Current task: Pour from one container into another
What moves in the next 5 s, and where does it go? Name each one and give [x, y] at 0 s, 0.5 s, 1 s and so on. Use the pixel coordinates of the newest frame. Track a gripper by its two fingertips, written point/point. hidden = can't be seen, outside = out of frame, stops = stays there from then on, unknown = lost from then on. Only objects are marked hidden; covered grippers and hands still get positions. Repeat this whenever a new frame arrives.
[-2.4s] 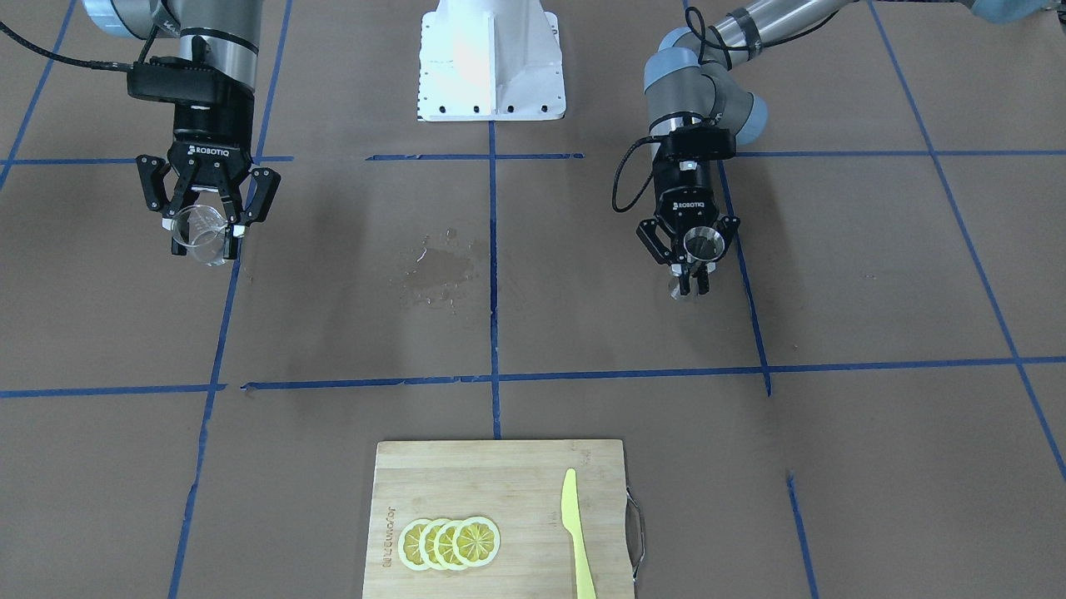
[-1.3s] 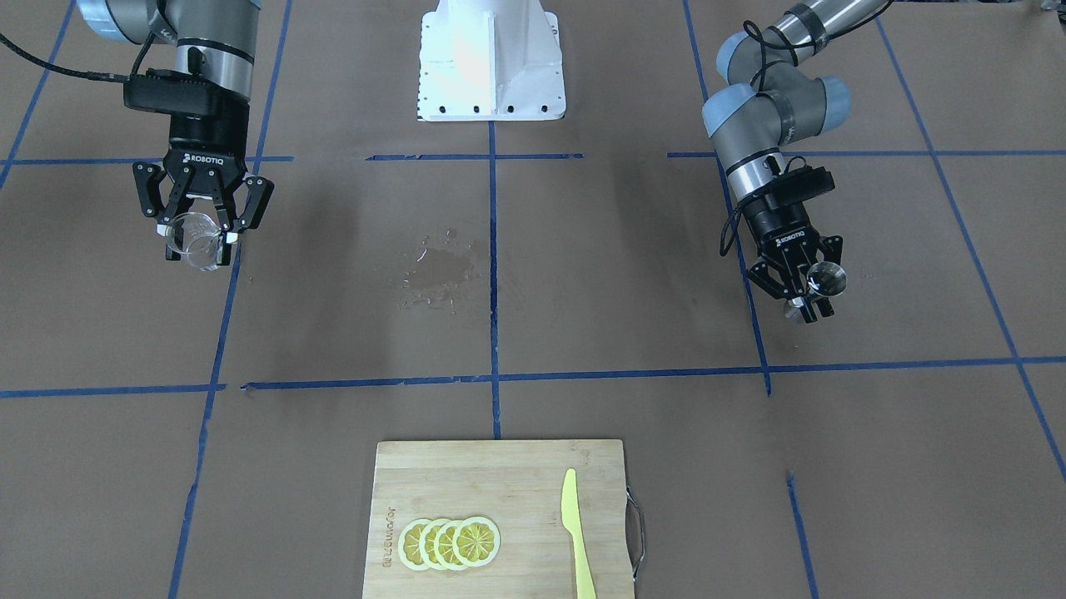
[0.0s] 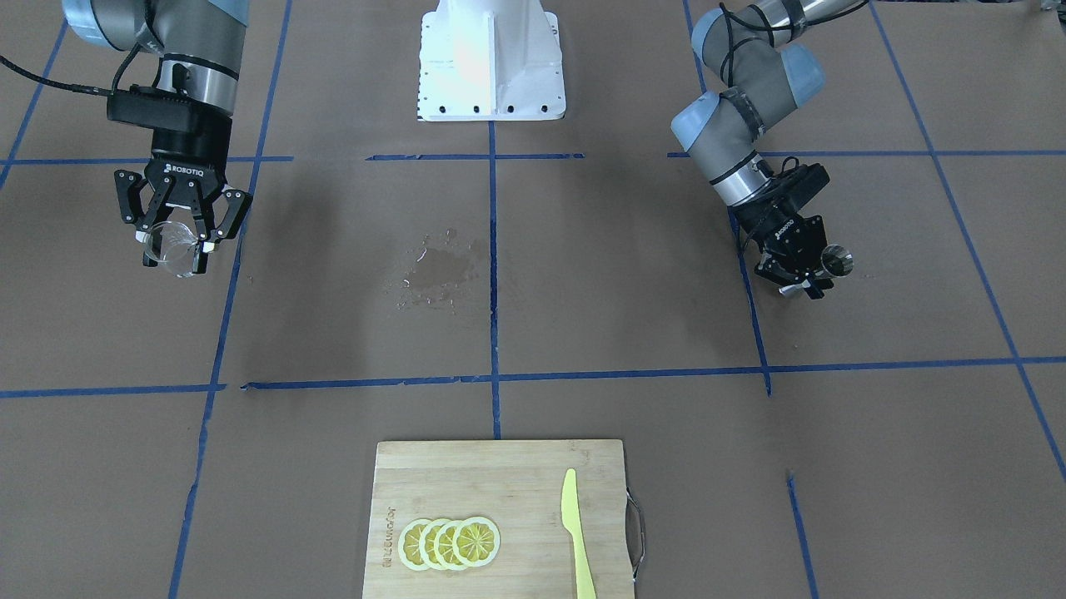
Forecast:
steel jigger: [820, 271] [810, 265] [801, 261] [796, 261] stops
robot's left gripper: [826, 289]/[818, 297] [812, 281]/[804, 289] [813, 277]/[806, 286] [808, 276]/[800, 285] [809, 276]/[800, 286] [809, 276]/[799, 288] [810, 274]/[797, 288] [810, 274]/[798, 288] [812, 272]/[796, 289] [815, 263]/[790, 292] [815, 254]/[781, 292]

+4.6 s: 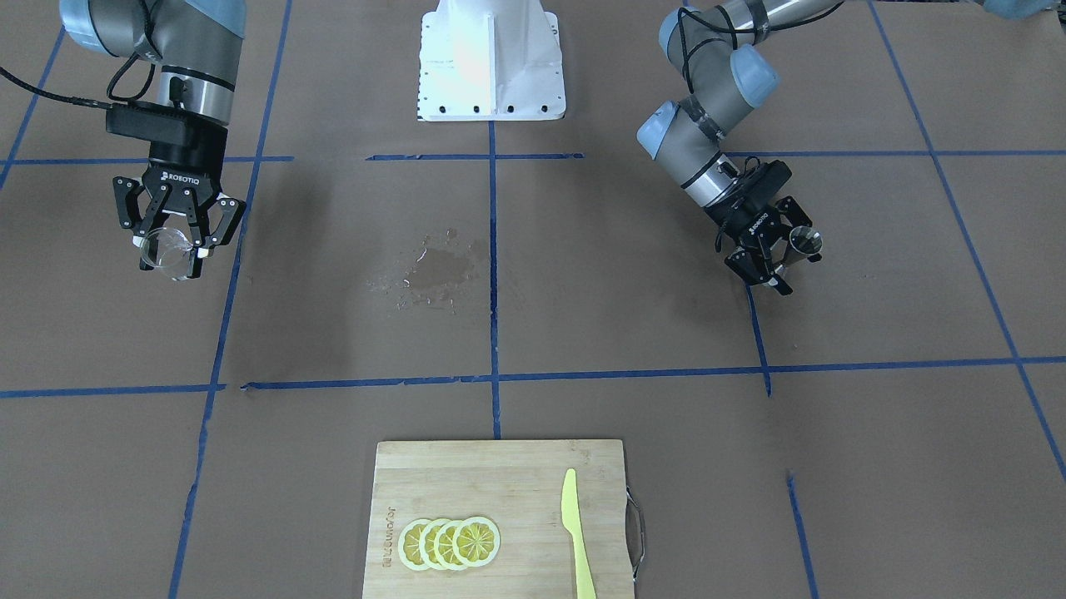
clear glass measuring cup: [170, 251] [172, 249] [174, 246] [179, 245] [186, 247] [194, 249] [201, 250] stops
robot's left gripper: [815, 262]/[789, 292] [815, 252]/[781, 290] [806, 236]/[773, 275] [791, 208]/[756, 247] [783, 186]/[748, 226] [779, 170]/[738, 209] [784, 160]/[733, 200] [801, 157]/[744, 196] [822, 155]/[760, 195] [838, 155]/[774, 197] [847, 155]/[782, 197]
robot's right gripper: [189, 278]/[148, 271] [190, 278]/[148, 271] [191, 271]/[152, 264] [193, 268]/[155, 260] [192, 276]/[155, 268] [205, 276]/[171, 268] [216, 273]/[183, 267] [219, 273]/[188, 267] [222, 272]/[190, 267] [235, 269]/[181, 259] [238, 267]/[181, 256]

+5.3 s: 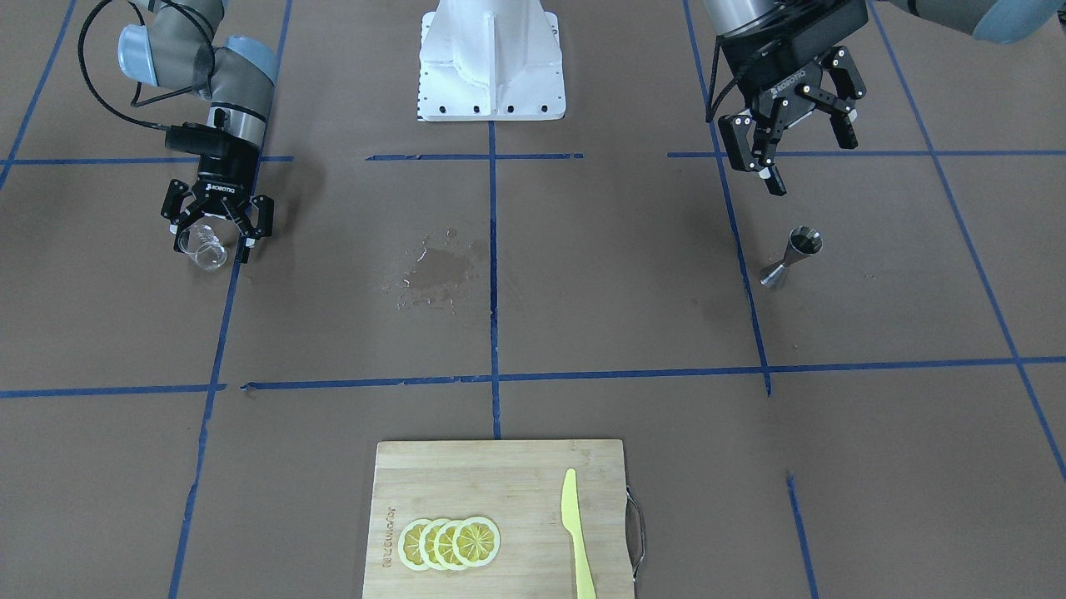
robot's left gripper: [847, 154]/[782, 196] [843, 154]/[778, 196] [841, 154]/[776, 196] [837, 147]/[761, 181] [864, 171]/[772, 188] [959, 250]/[856, 245] outside/[997, 284] outside outside outside outside
robot's right gripper: [240, 265]/[182, 255] [226, 255]/[168, 245] [229, 238]/[169, 230] [222, 208]/[157, 200] [184, 204]/[111, 195] [91, 213]/[7, 209] outside outside outside outside outside

